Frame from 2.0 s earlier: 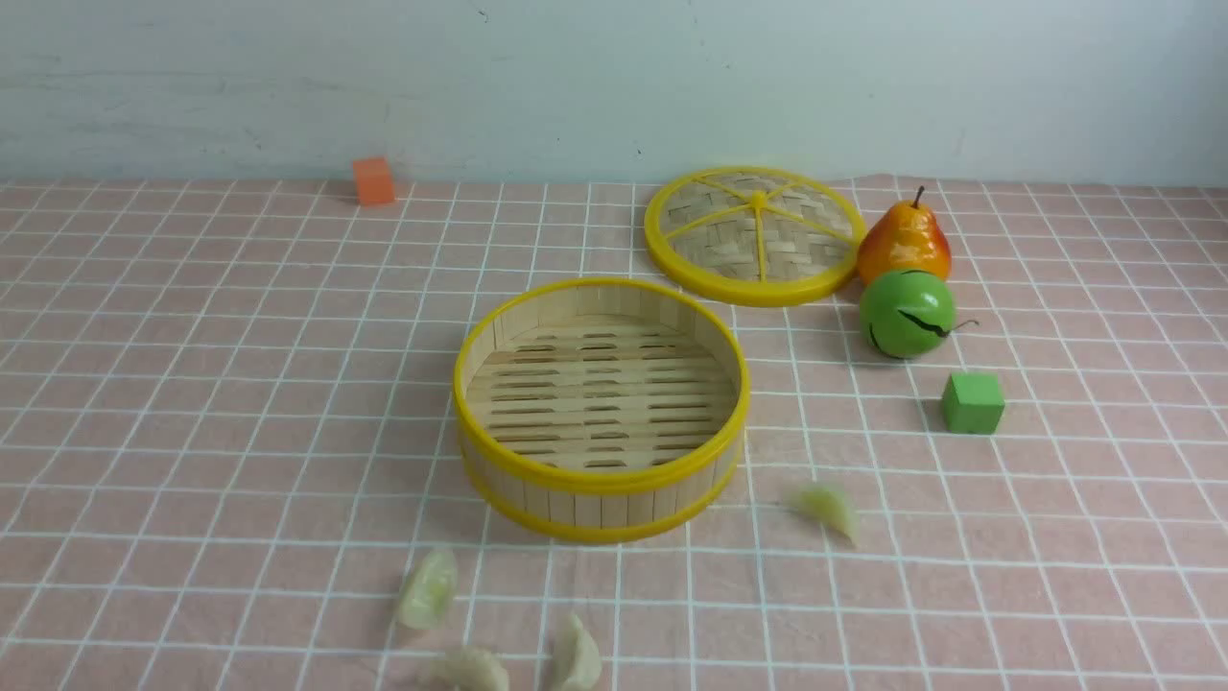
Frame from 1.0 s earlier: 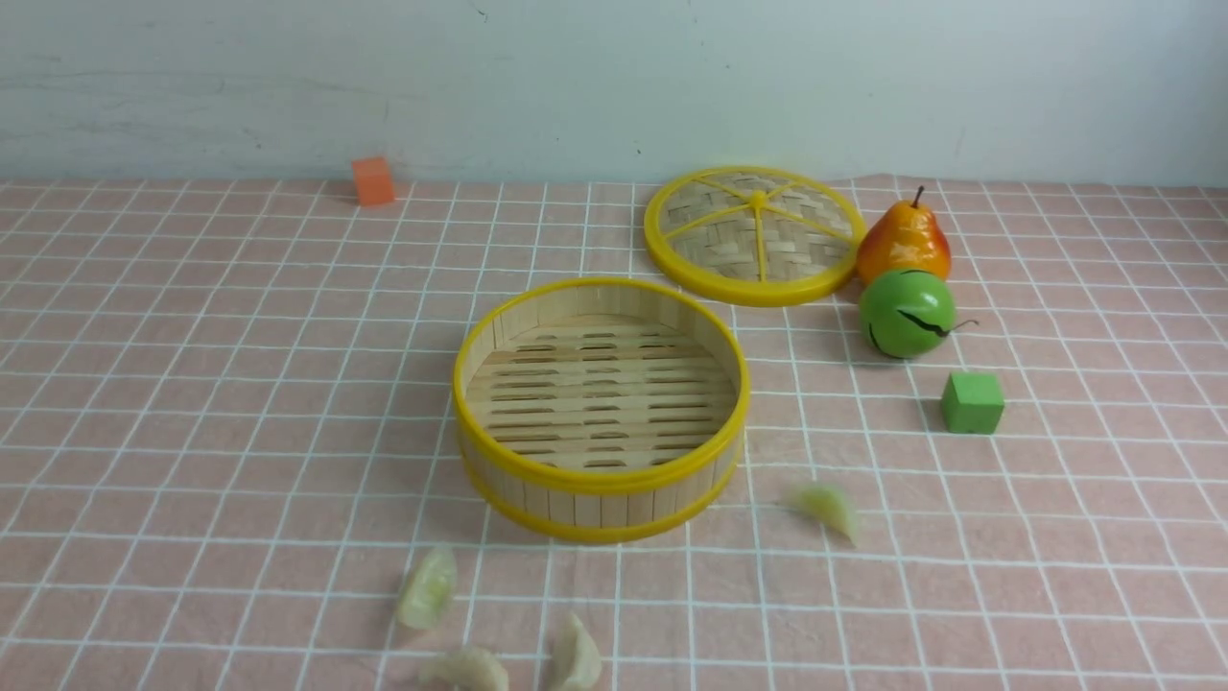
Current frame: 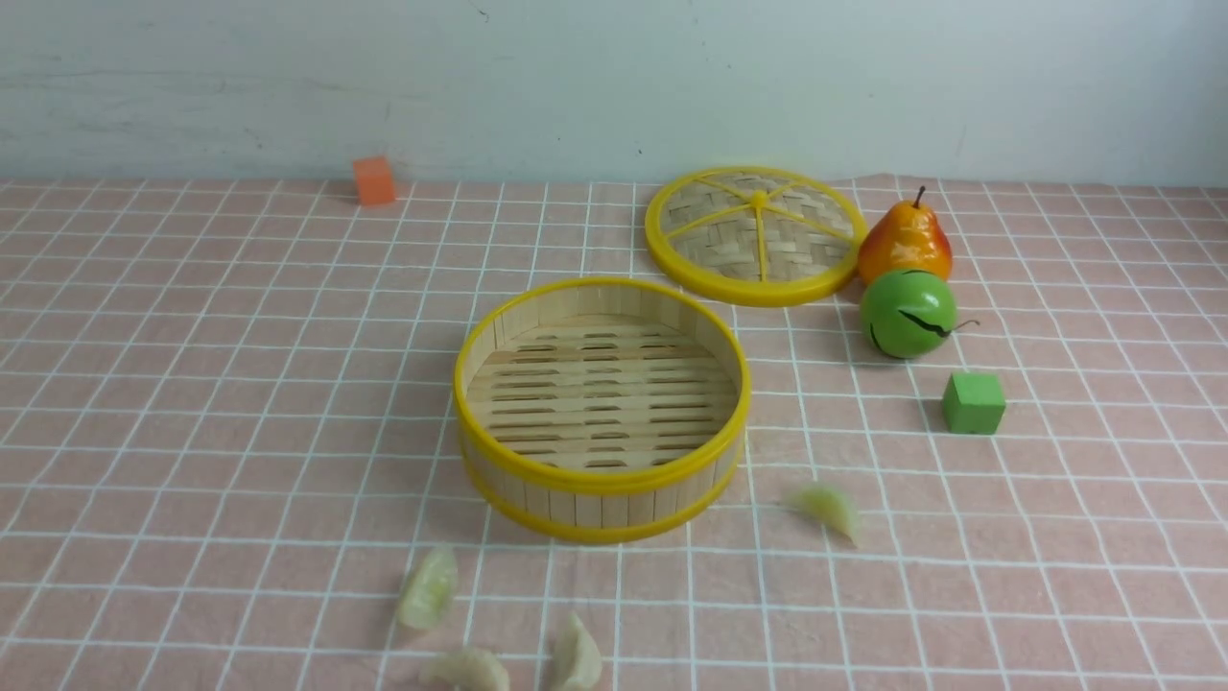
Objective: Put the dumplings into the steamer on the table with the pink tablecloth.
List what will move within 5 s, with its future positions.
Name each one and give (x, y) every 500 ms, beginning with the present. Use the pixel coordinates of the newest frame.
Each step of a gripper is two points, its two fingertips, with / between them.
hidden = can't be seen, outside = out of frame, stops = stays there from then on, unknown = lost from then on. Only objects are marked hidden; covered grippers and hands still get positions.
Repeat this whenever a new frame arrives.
pale green dumpling: (428, 587) (428, 587) (428, 587) (428, 587) (428, 587) (425, 590) (418, 596) (528, 414) (613, 376) (627, 395) (631, 393)
robot's left gripper: outside outside/(55, 672) (46, 677)/(45, 645) (106, 608)/(106, 608) (268, 635)/(305, 641) (371, 594)/(448, 615) (409, 587)/(455, 603) (492, 407)/(529, 418) (622, 363)/(657, 369) (594, 378)/(666, 391) (520, 303)/(611, 327)

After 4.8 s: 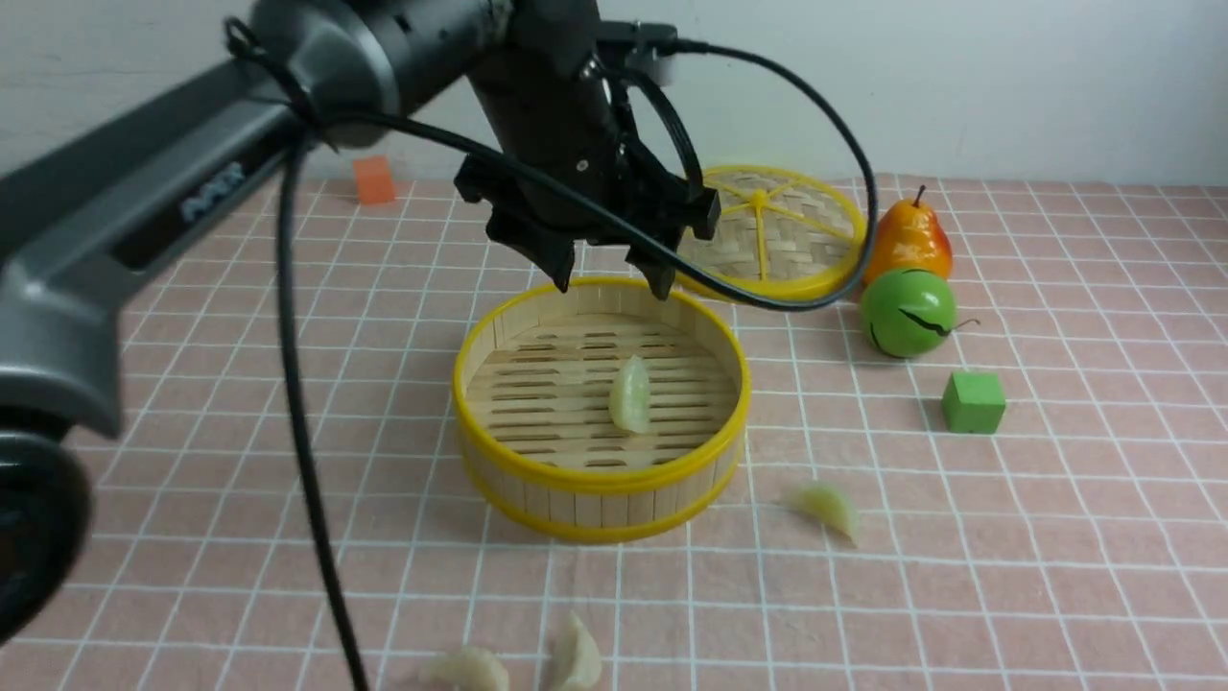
whitish dumpling: (470, 670) (470, 670) hidden hidden (520, 397) (531, 397) (543, 397) (545, 395) hidden hidden (549, 393)
whitish dumpling: (576, 656) (576, 656) (576, 656) (576, 656) (576, 656) (576, 656) (576, 656) (576, 656) (576, 656) (566, 655) (567, 446)
robot's left gripper: (578, 278)/(666, 294) (394, 534)/(455, 601) (458, 618)/(486, 677) (464, 664)/outside (518, 451)/(544, 466) (555, 376)/(582, 380) (510, 384)/(574, 393) (495, 389)/(573, 399) (558, 624)/(633, 655) (551, 651)/(610, 675) (605, 421)/(642, 437)
robot's right gripper: outside outside outside outside outside outside outside (1082, 664)/(1096, 639) outside/(1088, 666) outside/(1090, 678) (1071, 689)/(1087, 659)

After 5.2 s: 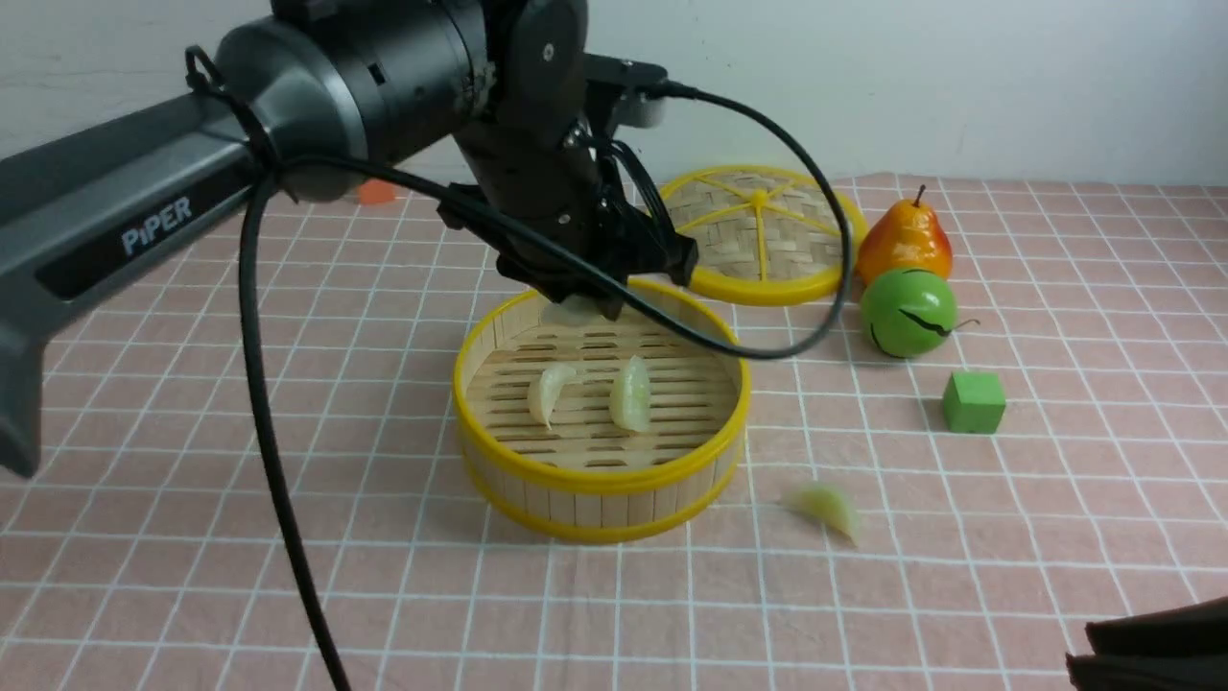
whitish dumpling: (572, 307) (568, 390) (579, 406) stops
pale green dumpling: (825, 509) (825, 509) (825, 509) (826, 509) (826, 509) (795, 494) (717, 457) (638, 420) (613, 433) stops
robot's left gripper: (582, 304)/(619, 314) (570, 379)/(602, 385) (544, 351)/(602, 364) (409, 44)/(435, 48) (83, 273)/(83, 273) outside outside (20, 666)/(20, 666) outside outside outside
robot's right gripper: (1070, 688)/(1087, 658) (1072, 688)/(1090, 655) (1086, 630)/(1104, 611) (985, 449)/(985, 449) (896, 516)/(898, 514) (810, 518)/(857, 470) (816, 511)/(832, 492) (621, 358)/(643, 340) (608, 439)/(628, 416) (618, 416)/(658, 378) (726, 378)/(726, 378)

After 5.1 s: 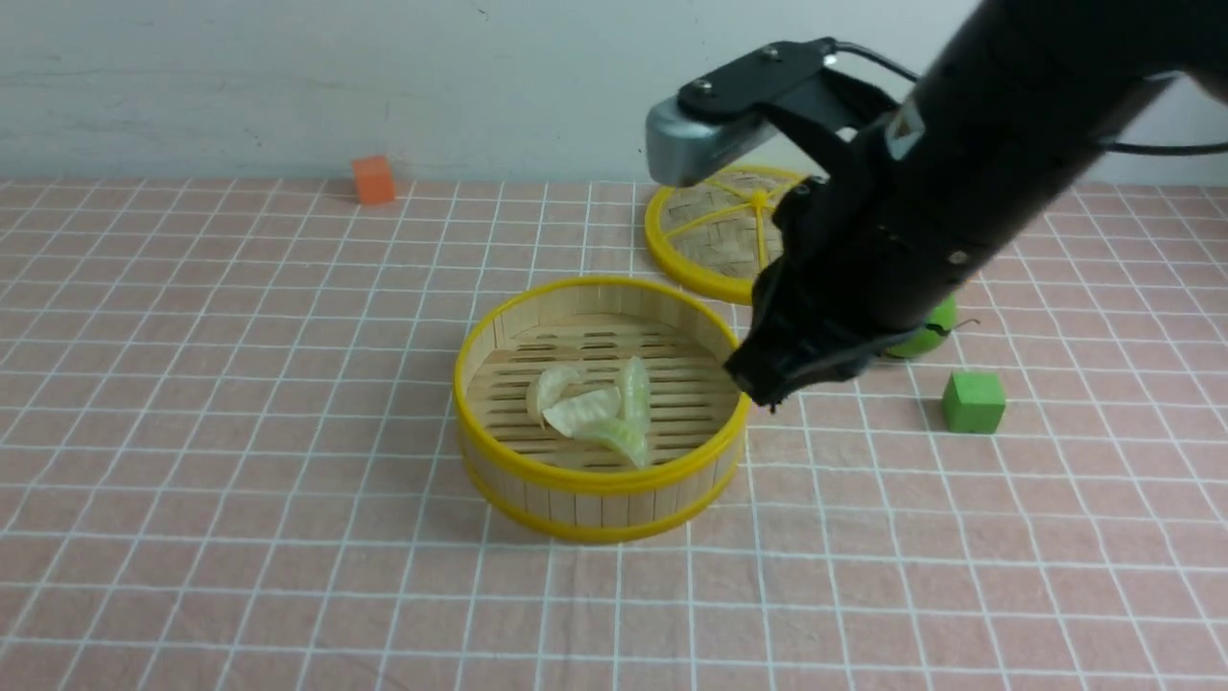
robot's right gripper: (747, 383)/(747, 383) (964, 415)/(964, 414) (1043, 477)/(1046, 474) (1104, 514)/(1106, 511) outside outside outside stops

